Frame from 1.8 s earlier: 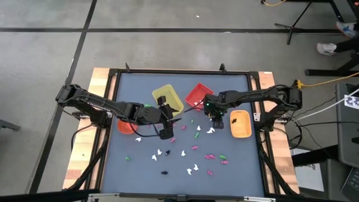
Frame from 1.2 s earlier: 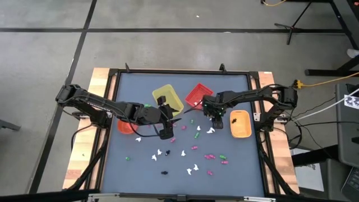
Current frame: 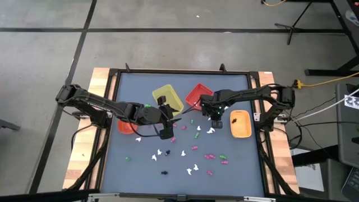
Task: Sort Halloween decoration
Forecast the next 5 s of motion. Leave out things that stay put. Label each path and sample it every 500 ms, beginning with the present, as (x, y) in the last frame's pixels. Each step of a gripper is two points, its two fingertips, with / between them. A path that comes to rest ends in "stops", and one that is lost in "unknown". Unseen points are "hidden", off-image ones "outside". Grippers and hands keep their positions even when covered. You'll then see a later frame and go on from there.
white ghost figure: (210, 118) (203, 109) (203, 110) (203, 111) hidden hidden hidden hidden hidden hidden hidden
robot's right gripper: (213, 120)/(213, 118) (207, 105)/(206, 103) (204, 104)/(204, 102) (210, 115)/(210, 110) (202, 116)/(203, 109) (201, 114)/(202, 107) (201, 114)/(202, 107) (202, 115)/(202, 111) (202, 114)/(202, 112) (206, 113)/(207, 110) (198, 103)/(198, 100)

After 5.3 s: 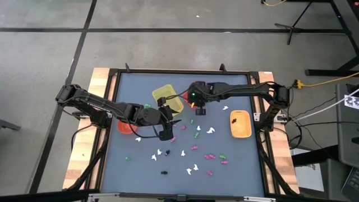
robot's left gripper: (180, 113)/(181, 120) (177, 119)/(178, 126) (177, 131)/(178, 137) (175, 135)/(178, 141) (174, 136)/(176, 141) (173, 137)/(175, 143) (174, 140)/(174, 142) (174, 141)/(174, 141) (177, 136)/(177, 137) (178, 119)/(179, 119) (173, 102)/(173, 103)
robot's right gripper: (195, 101)/(195, 99) (195, 101)/(195, 96) (204, 102)/(203, 97) (211, 101)/(211, 95) (220, 102)/(221, 97) (219, 110)/(220, 104) (209, 119)/(209, 113) (204, 121)/(205, 116) (203, 124)/(203, 118) stops

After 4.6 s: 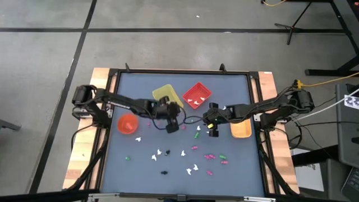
robot's left gripper: (178, 114)/(178, 114) (172, 101)/(173, 102) stops
robot's right gripper: (204, 124)/(204, 119) (205, 125)/(205, 119) (209, 130)/(208, 124) (211, 132)/(210, 127) (211, 135)/(209, 129) (210, 134)/(209, 128) (210, 134)/(209, 129) (209, 135)/(208, 130) (209, 134)/(209, 131) (208, 133)/(208, 130) (203, 115)/(203, 112)

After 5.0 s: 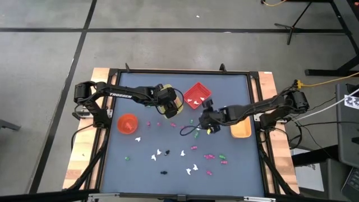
robot's left gripper: (171, 99)/(174, 103) (171, 99)/(174, 103) (171, 99)/(174, 103) (171, 99)/(174, 103) (178, 97)/(181, 101) (187, 115)/(188, 120) (186, 125)/(188, 129) (185, 126)/(186, 130) (185, 125)/(187, 130) (185, 127)/(186, 130) (186, 128)/(186, 129)
robot's right gripper: (203, 115)/(203, 112) (202, 101)/(201, 99) (200, 97)/(200, 94) stops

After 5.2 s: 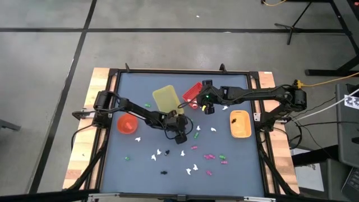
pink candy: (177, 103) hidden hidden hidden (174, 114) stops
robot's left gripper: (185, 128)/(186, 128) (187, 122)/(188, 123) (176, 112)/(176, 112) (170, 109)/(171, 112) (168, 105)/(170, 110) (155, 97)/(158, 101) (149, 102)/(150, 107) (147, 103)/(149, 108) (148, 106)/(149, 109) (148, 107)/(148, 107) (146, 105)/(146, 106)

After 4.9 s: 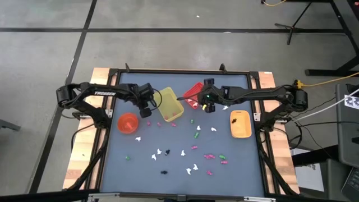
robot's left gripper: (147, 105)/(147, 106) (142, 111)/(142, 111) (129, 126)/(130, 126) (125, 124)/(127, 127) (126, 123)/(128, 127) stops
robot's right gripper: (202, 97)/(201, 90) (208, 98)/(207, 91) (209, 99)/(208, 92) (207, 103)/(206, 96) (206, 113)/(206, 106) (208, 130)/(207, 123) (208, 129)/(209, 122) (211, 130)/(212, 123) (212, 132)/(213, 125) stops

